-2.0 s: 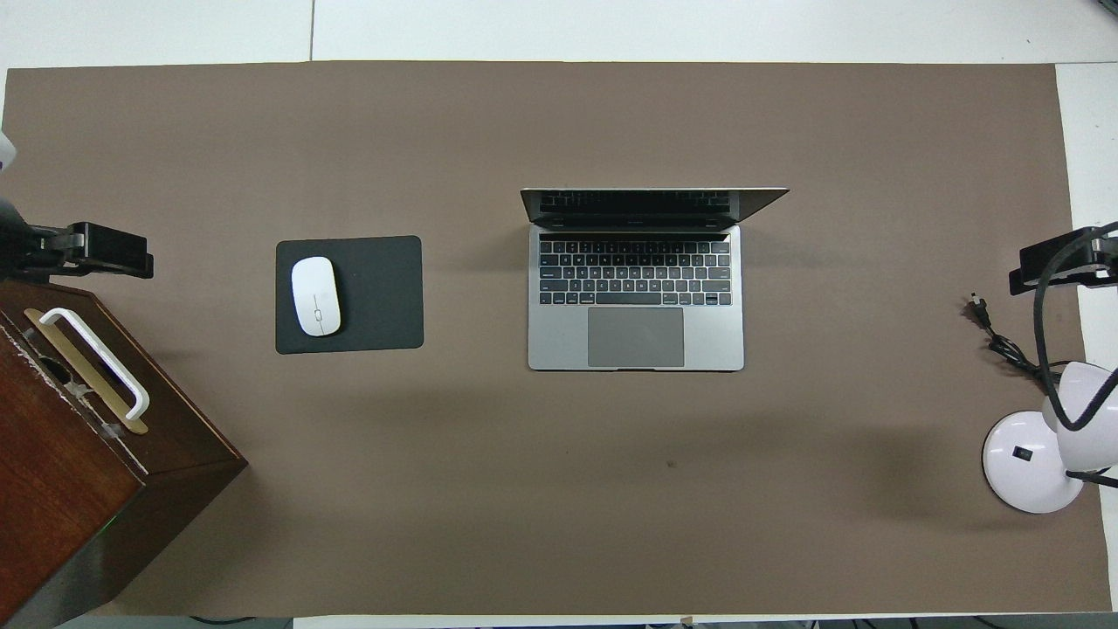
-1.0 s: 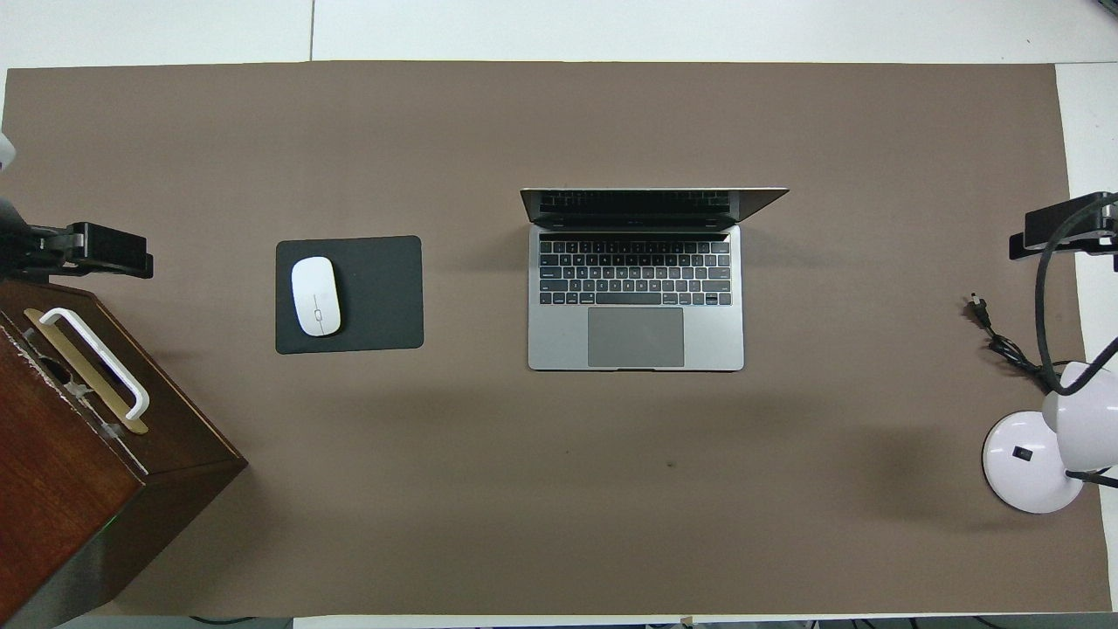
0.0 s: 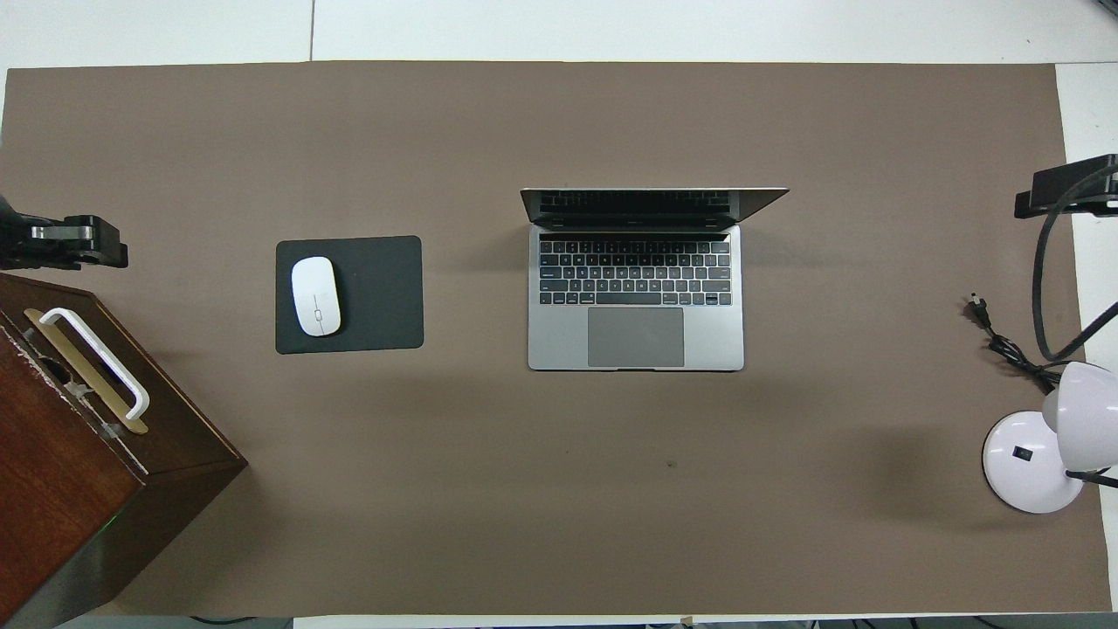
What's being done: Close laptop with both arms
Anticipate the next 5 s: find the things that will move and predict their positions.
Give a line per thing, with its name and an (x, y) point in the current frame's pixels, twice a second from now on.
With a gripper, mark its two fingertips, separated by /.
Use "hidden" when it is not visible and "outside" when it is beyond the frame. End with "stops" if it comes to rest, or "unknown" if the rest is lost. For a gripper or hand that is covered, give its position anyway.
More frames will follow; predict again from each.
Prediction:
robot's left gripper: (117, 254)/(67, 258) (94, 236)/(93, 236) (117, 220)/(116, 220) (236, 217)/(235, 217) (343, 255)/(342, 254) (420, 277)/(420, 277) (488, 312)/(488, 311) (527, 322)/(526, 322) (529, 320)/(528, 320) (531, 324)/(531, 324) (542, 334)/(542, 334)
robot's right gripper: outside/(1023, 206) outside/(1024, 141) (1025, 99)/(960, 96) (916, 64)/(915, 64) (803, 73)/(803, 73) (715, 117)/(714, 117) (678, 144)/(677, 144) (673, 163)/(673, 163) (672, 181)/(671, 181) (670, 190)/(669, 190) (670, 191)/(669, 191)

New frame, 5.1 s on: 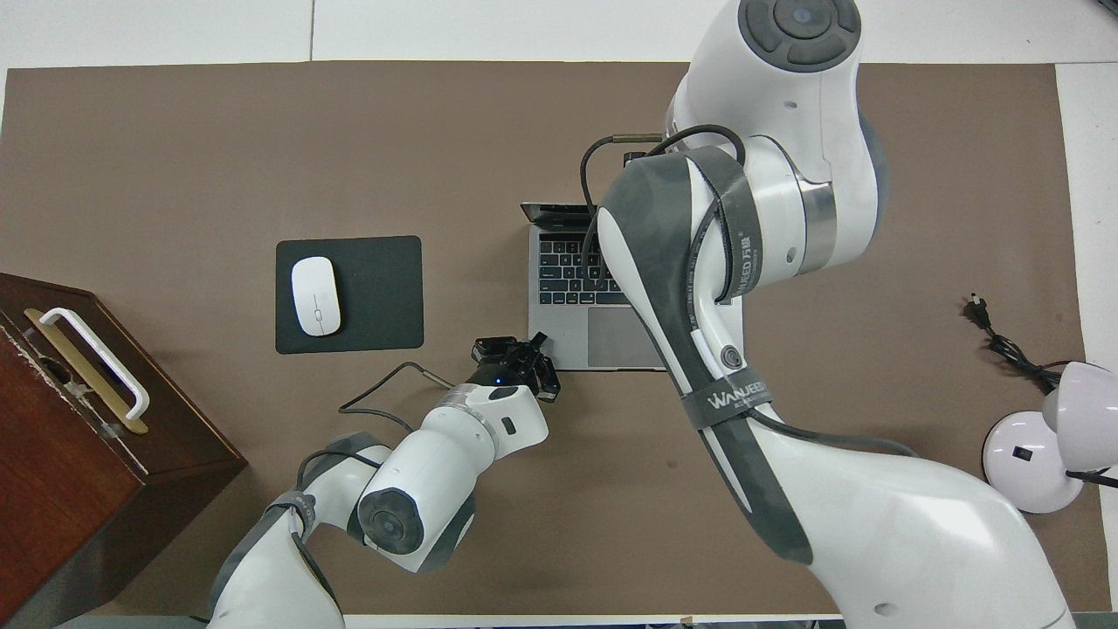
robot's right gripper: (669, 192)/(669, 192) (668, 194)/(668, 194) (664, 206)/(663, 206) (669, 226)/(669, 225) (666, 254)/(665, 254) (671, 277)/(670, 277) (672, 292)/(671, 291) (668, 304)/(668, 304) (667, 312)/(666, 312) (666, 318)/(665, 318) (664, 322)/(663, 322)

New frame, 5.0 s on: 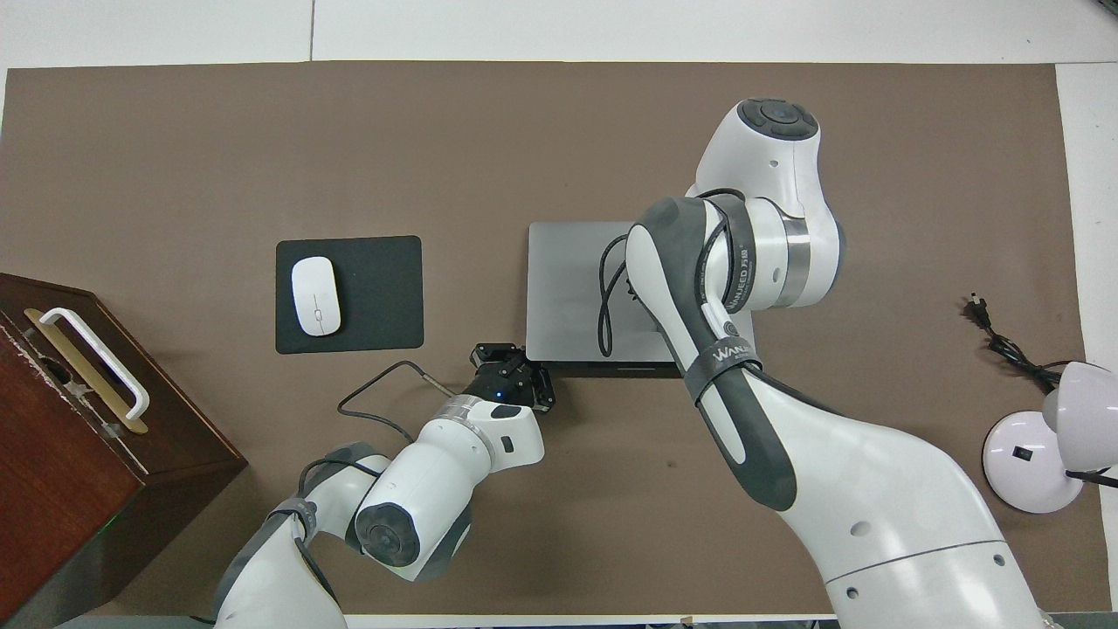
robot's left gripper: (540, 342)/(539, 342) (539, 342)/(539, 342) (539, 342)/(539, 342) (539, 342)/(539, 342) (539, 342)/(539, 342) (536, 345)/(536, 344) (494, 353)/(493, 353) (423, 356)/(422, 356) (363, 350)/(337, 341) (267, 336)/(189, 323) (183, 307)/(99, 303)
robot's right gripper: (664, 322)/(663, 322) (661, 328)/(661, 328) (662, 327)/(662, 327) (687, 306)/(687, 306) (762, 246)/(762, 246) (858, 196)/(857, 195) (1002, 181)/(975, 180) outside/(1044, 228) outside/(1030, 254) outside/(1032, 266) outside/(1036, 267)

